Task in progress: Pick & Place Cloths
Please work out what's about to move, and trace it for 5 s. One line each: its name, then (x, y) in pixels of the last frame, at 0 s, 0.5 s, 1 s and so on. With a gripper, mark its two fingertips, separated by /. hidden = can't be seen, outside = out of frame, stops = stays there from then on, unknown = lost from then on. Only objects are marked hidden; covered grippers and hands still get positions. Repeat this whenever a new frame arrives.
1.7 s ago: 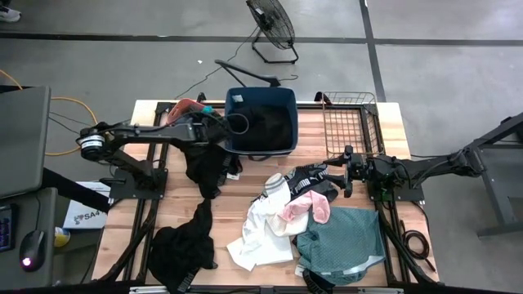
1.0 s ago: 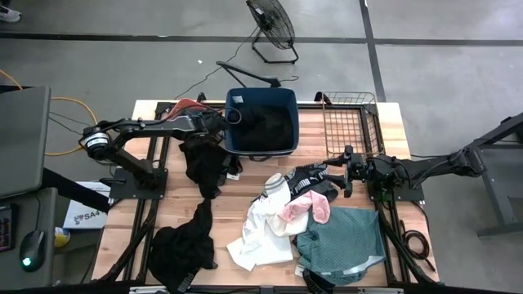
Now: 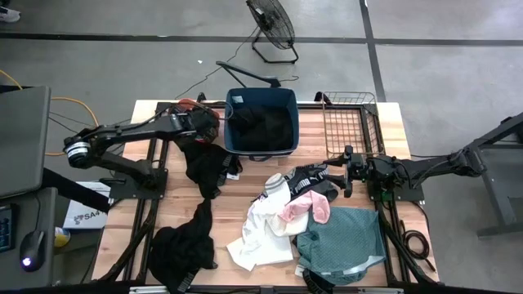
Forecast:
pink sock: (306, 206) (306, 206) (306, 206) (306, 206) (306, 206) (306, 206) (306, 206) (306, 206) (305, 206) (300, 207) (288, 197)
robot's left gripper: (196, 116)/(202, 121) (214, 136)/(214, 136) (225, 154)/(225, 155) (226, 168)/(226, 168) (222, 170)/(222, 170) (217, 168)/(217, 168) (213, 165)/(213, 165) stops
robot's right gripper: (322, 175)/(323, 163) (322, 175)/(323, 163) (322, 175)/(323, 163) (322, 175)/(323, 163) (323, 173)/(323, 165) (318, 174)/(321, 164) (315, 199)/(318, 186) (316, 207)/(320, 194) (311, 206)/(314, 196) (311, 202)/(311, 201) (299, 189)/(299, 189)

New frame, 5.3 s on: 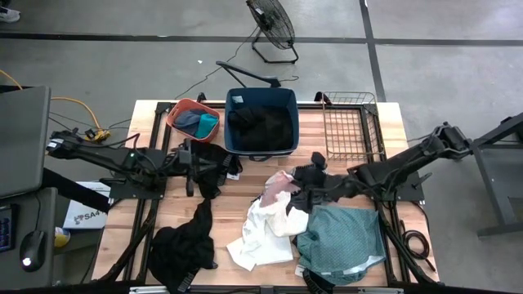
pink sock: (278, 188) (268, 176) (259, 165) (252, 166) (245, 168) (241, 169) (231, 157) (214, 136) (197, 117) stops
robot's left gripper: (217, 164)/(217, 165) (227, 156)/(229, 171) (237, 158)/(239, 175) (244, 160)/(247, 177) (248, 161)/(250, 175) (249, 168)/(249, 168) (246, 162)/(246, 162) (210, 129)/(210, 129) (197, 113)/(197, 113) (191, 114)/(191, 114) (194, 109)/(194, 109)
robot's right gripper: (287, 178)/(287, 178) (277, 159)/(277, 159) (269, 157)/(269, 157) (256, 162)/(256, 162) (248, 167)/(248, 167) (248, 167)/(248, 166) (252, 169)/(256, 155) (267, 168)/(272, 150) stops

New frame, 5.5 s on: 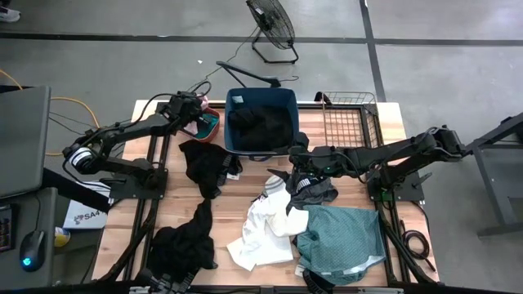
robot's left gripper: (199, 107)/(199, 107) (200, 111)/(200, 111) (203, 120)/(203, 121) (203, 121)/(203, 122) (202, 116)/(204, 119) (197, 111)/(203, 117) (197, 132)/(199, 134) (195, 142)/(195, 142) (189, 130)/(189, 130) (193, 132)/(193, 132) (194, 140)/(194, 140)

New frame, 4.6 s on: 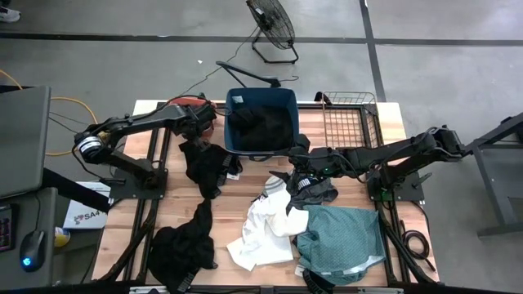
robot's left gripper: (193, 135)/(193, 135) (192, 139)/(192, 139) (187, 131)/(187, 131) (193, 119)/(193, 119) (189, 119)/(189, 119) (191, 121)/(191, 121) (188, 113)/(194, 117) (187, 107)/(195, 112) (194, 109)/(201, 114) (209, 123)/(214, 129) (218, 140)/(222, 148)
robot's right gripper: (270, 171)/(275, 154) (270, 171)/(275, 154) (270, 171)/(275, 154) (270, 171)/(275, 154) (270, 171)/(275, 154) (270, 171)/(275, 154) (270, 171)/(275, 154) (275, 174)/(280, 157) (297, 178)/(303, 163) (307, 183)/(315, 171) (309, 193)/(312, 178)

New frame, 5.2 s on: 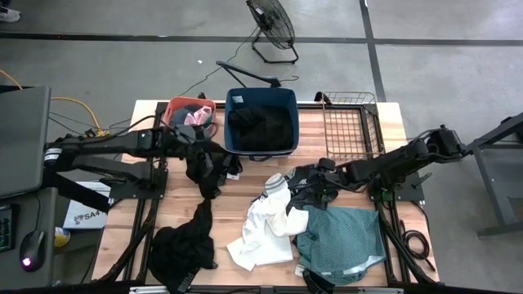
gray boxer briefs: (309, 183) (309, 184) (309, 184) (312, 171) (316, 153) (320, 136) (336, 132) (351, 128) (346, 133) stops
robot's left gripper: (219, 145)/(223, 154) (218, 153)/(222, 162) stops
robot's right gripper: (308, 193)/(311, 179) (310, 193)/(314, 179) (310, 193)/(312, 184) (303, 187)/(303, 187) (309, 160)/(309, 159) (331, 118)/(332, 118) (366, 85)/(366, 85) (370, 99)/(371, 99) (357, 115)/(358, 115) (356, 116)/(360, 114) (354, 115)/(364, 109)

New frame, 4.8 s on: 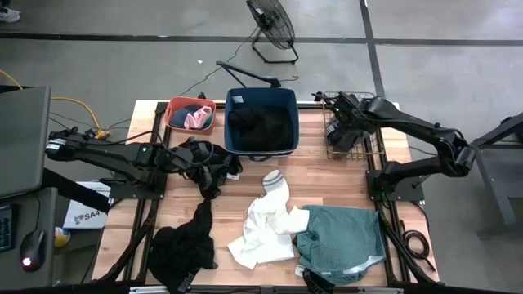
black garment with white tag: (210, 166) (210, 166) (210, 166) (210, 166) (210, 166) (212, 166) (219, 166) (226, 161) (234, 156) (242, 151) (247, 149)
robot's left gripper: (218, 156)/(222, 165) (208, 156)/(213, 164) (197, 159)/(203, 166) (196, 161)/(203, 167) (195, 166)/(199, 169) (208, 165)/(208, 165) (219, 149)/(219, 149) (225, 132)/(225, 132) (240, 122)/(240, 122) (241, 115)/(241, 115) (245, 107)/(245, 107)
robot's right gripper: (354, 116)/(361, 112) (345, 124)/(356, 117) (327, 138)/(336, 128) (320, 148)/(327, 137) (320, 152)/(326, 141) (315, 150)/(321, 138) (295, 161)/(298, 146) (271, 166)/(274, 151) (264, 165)/(267, 149) (263, 159)/(266, 143) (253, 172)/(255, 148)

